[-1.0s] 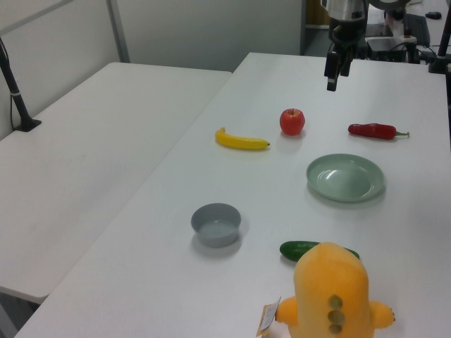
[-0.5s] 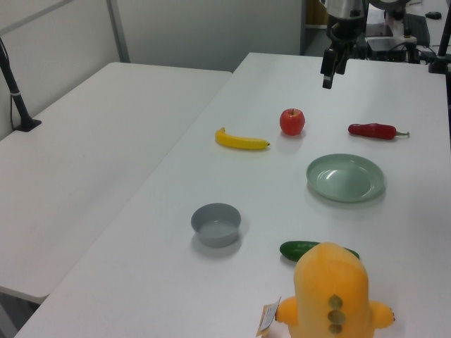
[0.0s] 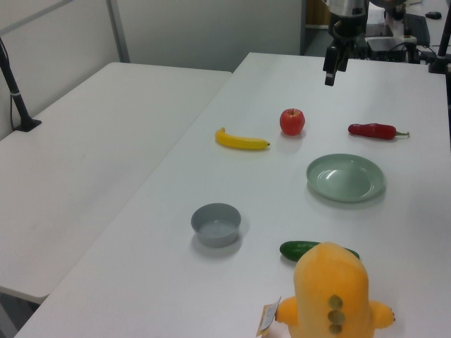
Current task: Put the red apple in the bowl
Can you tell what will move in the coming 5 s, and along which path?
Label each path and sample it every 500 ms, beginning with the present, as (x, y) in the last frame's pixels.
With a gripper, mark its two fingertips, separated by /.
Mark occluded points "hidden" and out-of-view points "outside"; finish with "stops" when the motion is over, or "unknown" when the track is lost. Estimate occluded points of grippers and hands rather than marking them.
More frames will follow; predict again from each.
red apple: (292, 122) (292, 122) (292, 122) (292, 122) (292, 122) (292, 122) (291, 120) (288, 105) (275, 100) (255, 122) (239, 158)
gripper: (341, 72)/(330, 86) (339, 72)/(325, 84) (321, 85)/(306, 97) (306, 102)/(291, 113) (303, 109)/(289, 122) (301, 116)/(290, 127) (300, 116)/(289, 126) (296, 102)/(285, 112) (284, 89)/(273, 99) (262, 114)/(252, 125) (248, 151)/(236, 163)

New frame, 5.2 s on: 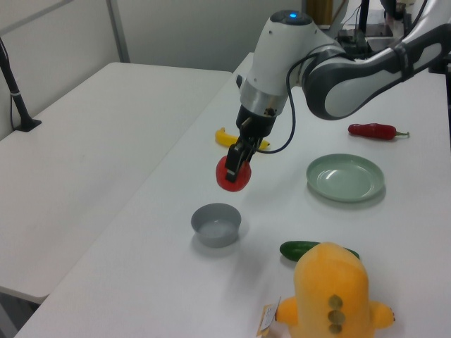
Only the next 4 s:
red apple: (233, 173) (216, 182) (214, 201) (217, 215) (221, 220) stops
gripper: (244, 166)/(231, 179) (225, 177)/(212, 190) (223, 201)/(212, 216) (226, 200)/(211, 221) (225, 194)/(209, 214) (233, 156)/(215, 173) (278, 122)/(265, 142) (311, 102)/(297, 120) (332, 68)/(316, 82)

